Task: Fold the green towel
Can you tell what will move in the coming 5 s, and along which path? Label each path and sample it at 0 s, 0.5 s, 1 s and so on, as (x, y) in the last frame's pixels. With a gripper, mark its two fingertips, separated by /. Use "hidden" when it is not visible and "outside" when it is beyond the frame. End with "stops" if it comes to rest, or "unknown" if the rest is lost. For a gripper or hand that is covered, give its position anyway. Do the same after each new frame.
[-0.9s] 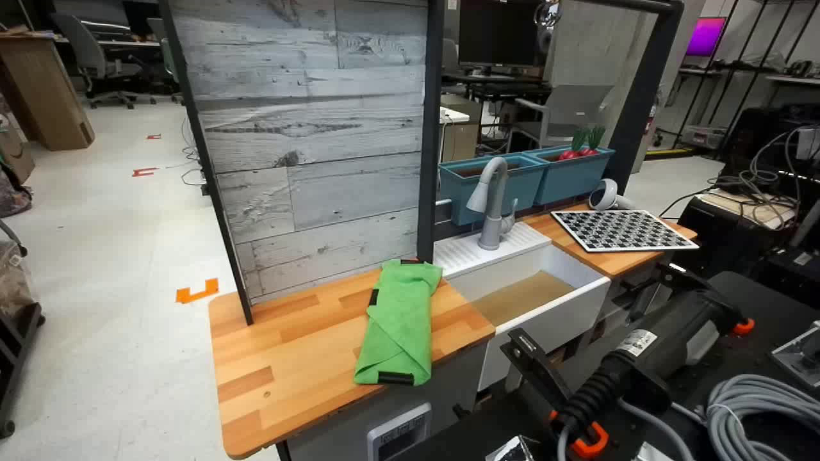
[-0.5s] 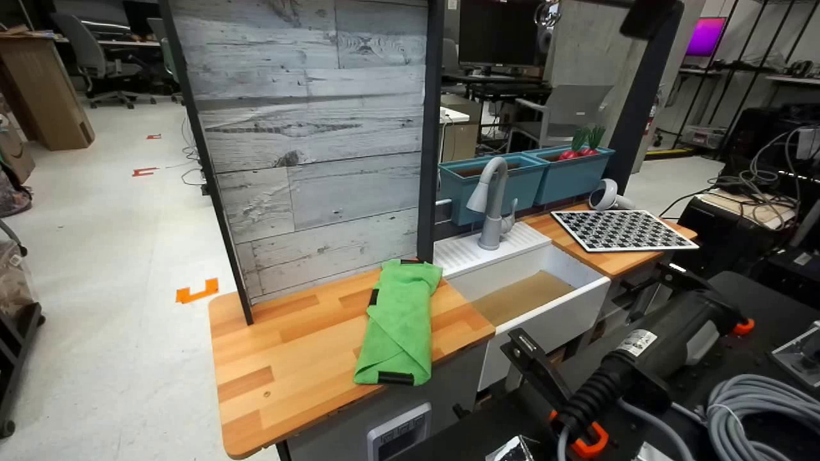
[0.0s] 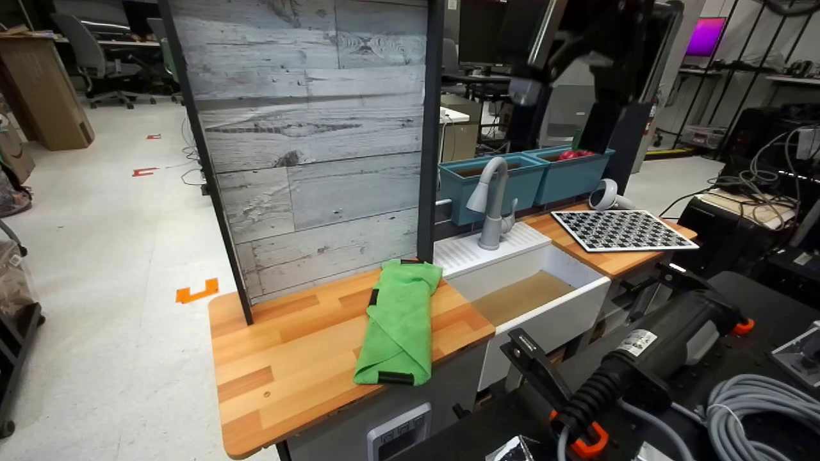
green towel: (398, 323) (398, 323) (398, 323) (398, 323) (398, 323) (398, 323) (398, 323) (393, 329) (389, 333) (387, 319) (387, 306)
gripper: (590, 149)/(525, 142) (532, 230)/(476, 244) (480, 281)/(425, 300) (477, 285)/(423, 306) (444, 319)/(393, 354) (425, 348)/(383, 394) (403, 364)/(370, 412) (384, 385)/(371, 404) (375, 403)/(374, 404) (360, 372)/(360, 372) (363, 292)/(363, 292)

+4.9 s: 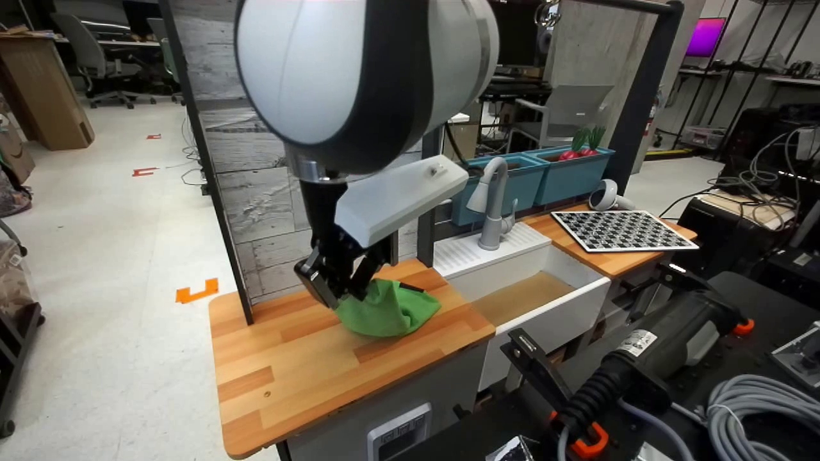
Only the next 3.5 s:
green towel: (386, 307) (395, 299) (405, 302) (401, 305) (397, 309) (394, 309) stops
gripper: (357, 301)/(357, 301) (410, 273)/(410, 273) (433, 285)/(433, 285) (421, 289)/(421, 289) (419, 295)/(413, 298) (426, 285)/(399, 298) (414, 267)/(371, 283) (417, 267)/(369, 286)

